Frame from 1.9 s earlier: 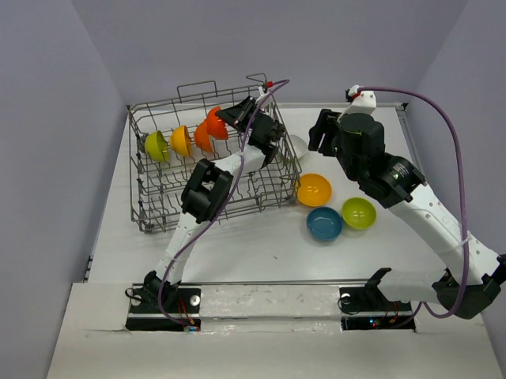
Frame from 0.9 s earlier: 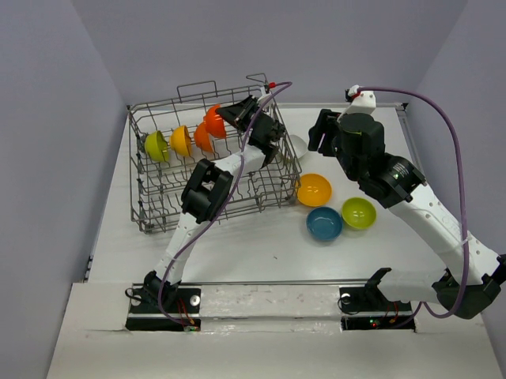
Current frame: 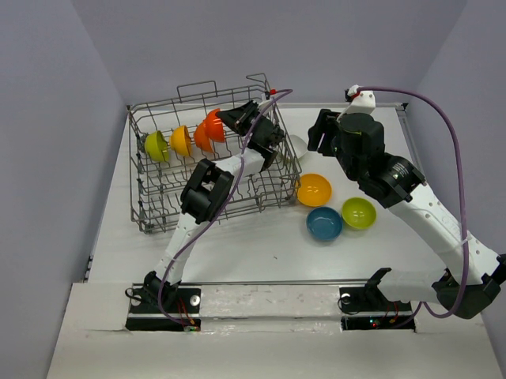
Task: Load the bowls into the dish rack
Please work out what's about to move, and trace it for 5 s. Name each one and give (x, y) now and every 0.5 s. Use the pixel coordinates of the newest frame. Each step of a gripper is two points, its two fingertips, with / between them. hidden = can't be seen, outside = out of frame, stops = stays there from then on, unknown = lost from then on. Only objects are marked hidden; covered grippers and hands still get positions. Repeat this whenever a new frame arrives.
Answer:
red-orange bowl: (215, 126) (214, 124) (213, 121) (212, 119) (211, 118) (199, 106) (193, 109) (185, 114) (166, 140) (148, 165) (149, 169)
robot's left gripper: (216, 115)/(216, 115) (213, 111)/(213, 111) (210, 110)/(210, 110) (212, 109)/(212, 109) (210, 108)/(210, 108) (201, 99)/(201, 100) (192, 99)/(192, 99) (185, 101)/(185, 101) (164, 122)/(164, 122) (145, 151)/(145, 151) (147, 160)/(147, 160)
robot's right gripper: (310, 129)/(329, 131) (310, 129)/(329, 130) (310, 129)/(329, 130) (308, 130)/(327, 131) (307, 131)/(326, 132) (305, 131)/(324, 132) (304, 131)/(323, 132) (300, 131)/(319, 131) (298, 129)/(317, 130) (296, 132)/(314, 133) (294, 136)/(312, 136)

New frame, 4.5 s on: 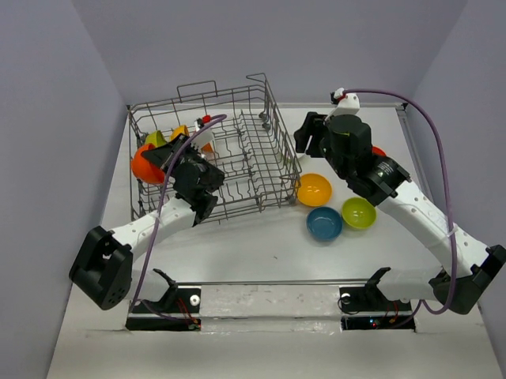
red-orange bowl: (148, 164) (149, 168) (150, 173) (148, 176) (142, 179) (140, 180) (141, 181) (142, 183) (143, 184) stops
robot's left gripper: (144, 153)/(144, 153) (147, 160)/(147, 160) (149, 166)/(149, 166) (143, 168)/(143, 168) (135, 171)/(135, 171) (136, 171)/(136, 171) (137, 173)/(137, 173) (139, 173)/(139, 173) (141, 172)/(141, 172) (139, 177)/(139, 177) (141, 177)/(141, 177)
robot's right gripper: (296, 132)/(314, 133) (294, 136)/(312, 136) (293, 136)/(311, 137) (293, 137)/(310, 137) (292, 137)/(310, 137) (291, 141)/(309, 141) (293, 144)/(310, 144) (295, 146)/(312, 146) (296, 148)/(313, 149) stops

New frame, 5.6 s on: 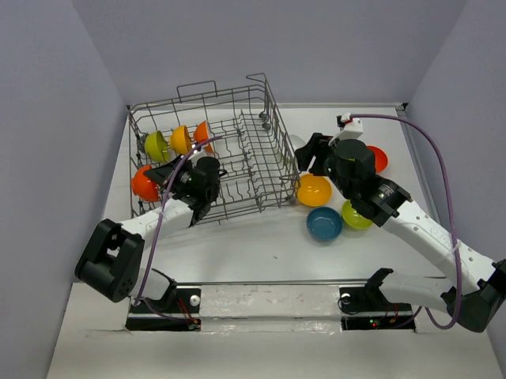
robot's right gripper: (297, 150)/(314, 151) (297, 150)/(314, 151) (297, 150)/(314, 151) (297, 150)/(314, 151) (295, 151)/(313, 152) (291, 154)/(308, 154) (285, 156)/(302, 155) (283, 155)/(299, 154) (291, 147)/(302, 147) (291, 149)/(297, 149) (291, 153)/(291, 153)

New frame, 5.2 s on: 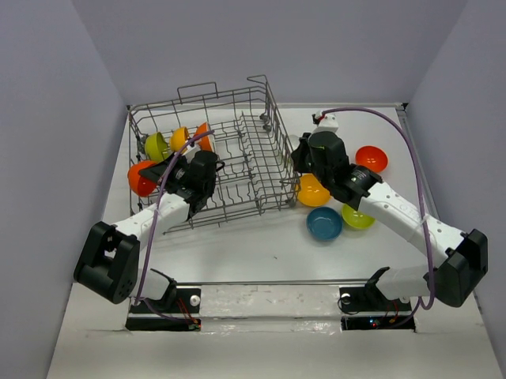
red-orange bowl: (142, 178) (143, 180) (145, 177) (147, 171) (160, 167) hidden hidden hidden hidden hidden hidden
robot's left gripper: (141, 171)/(141, 171) (140, 174)/(140, 174) (139, 173)/(139, 173) (143, 165)/(143, 165) (168, 161)/(168, 161) (175, 168)/(175, 168) (186, 171)/(186, 171) (189, 174)/(189, 174) (186, 176)/(189, 177) stops
robot's right gripper: (291, 155)/(291, 155) (291, 158)/(291, 158) (291, 158)/(291, 158) (289, 158)/(299, 158) stops

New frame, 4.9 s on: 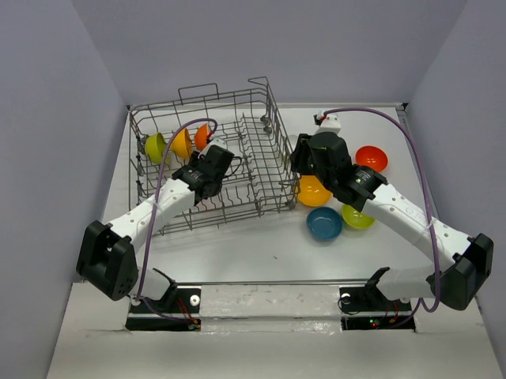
red-orange bowl: hidden hidden (204, 182) (206, 178) (208, 173) (210, 167) (209, 154) (209, 146) (207, 147) stops
robot's left gripper: (185, 176)/(190, 178) (183, 175)/(189, 177) (183, 176)/(188, 177) (188, 177)/(189, 177) (191, 176)/(191, 177) (189, 167)/(189, 168) (187, 155)/(188, 155) (188, 147)/(188, 148) stops
robot's right gripper: (291, 156)/(301, 156) (291, 156)/(301, 156) (291, 156)/(301, 156) (291, 156)/(301, 156) (290, 156)/(301, 156) (286, 144)/(296, 143) (244, 138)/(253, 135) (227, 147)/(236, 142) (221, 145)/(230, 141) (220, 142)/(224, 140) (221, 136)/(221, 136)

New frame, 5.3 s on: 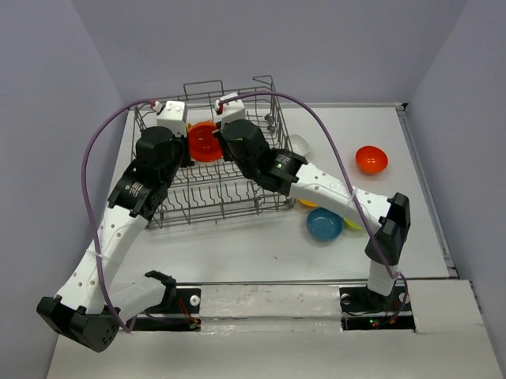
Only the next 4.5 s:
red-orange bowl: (205, 142) (206, 141) (206, 141) (205, 143) (195, 144) (183, 144) hidden (146, 156) (146, 164) (140, 164)
robot's left gripper: (186, 142)/(187, 142) (188, 140)/(188, 140) (187, 140)/(191, 140) (187, 139)/(188, 139) (180, 143)/(180, 143) (151, 147)/(151, 147) (132, 154)/(132, 154) (135, 159)/(135, 159) (137, 161)/(137, 161) (129, 162)/(129, 162)
robot's right gripper: (223, 136)/(223, 136) (226, 137)/(226, 137) (227, 137)/(227, 137) (226, 138)/(226, 138) (220, 141)/(220, 141) (232, 129)/(252, 126) (251, 130)/(272, 127) (272, 140)/(292, 138) (281, 148)/(301, 147) (282, 153)/(302, 152)

